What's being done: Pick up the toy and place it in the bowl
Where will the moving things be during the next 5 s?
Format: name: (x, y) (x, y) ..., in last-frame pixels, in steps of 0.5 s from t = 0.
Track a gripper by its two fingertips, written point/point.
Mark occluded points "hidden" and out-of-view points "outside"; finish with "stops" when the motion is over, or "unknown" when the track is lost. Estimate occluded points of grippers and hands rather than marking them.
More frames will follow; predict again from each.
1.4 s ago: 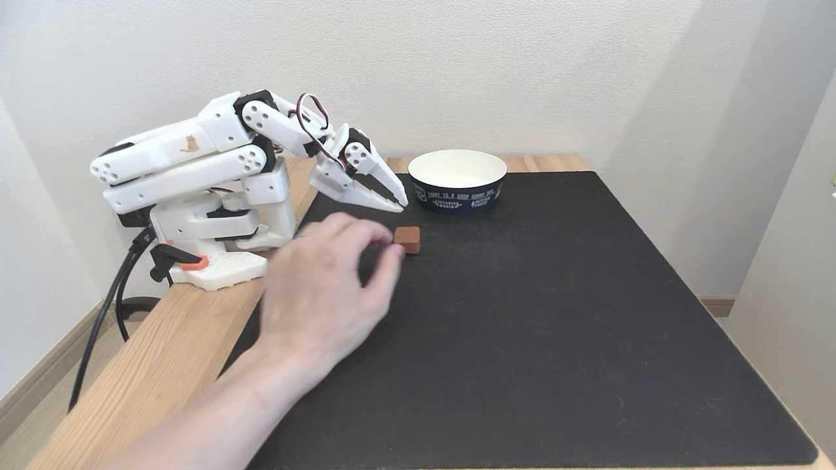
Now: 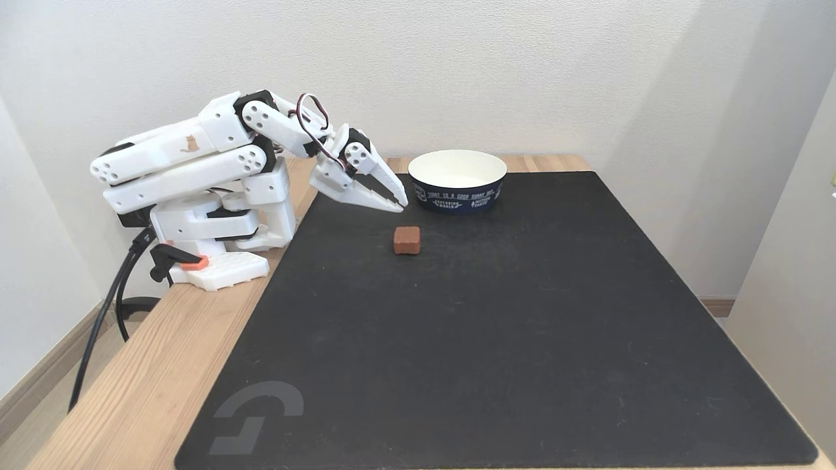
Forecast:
small brown cube: (406, 240) (406, 240) (406, 240) (406, 240) (407, 237) (408, 233) (409, 228) (461, 156) (482, 184) (469, 181) (469, 181)
white robot gripper: (402, 210)/(406, 205) (391, 219)/(422, 198) (379, 228)/(438, 191) (368, 228)/(437, 221) (375, 228)/(434, 227) (386, 228)/(431, 226) (397, 227)/(428, 226) (450, 161)/(472, 145) (465, 162)/(509, 99) (436, 183)/(443, 176) (406, 208)/(413, 201)

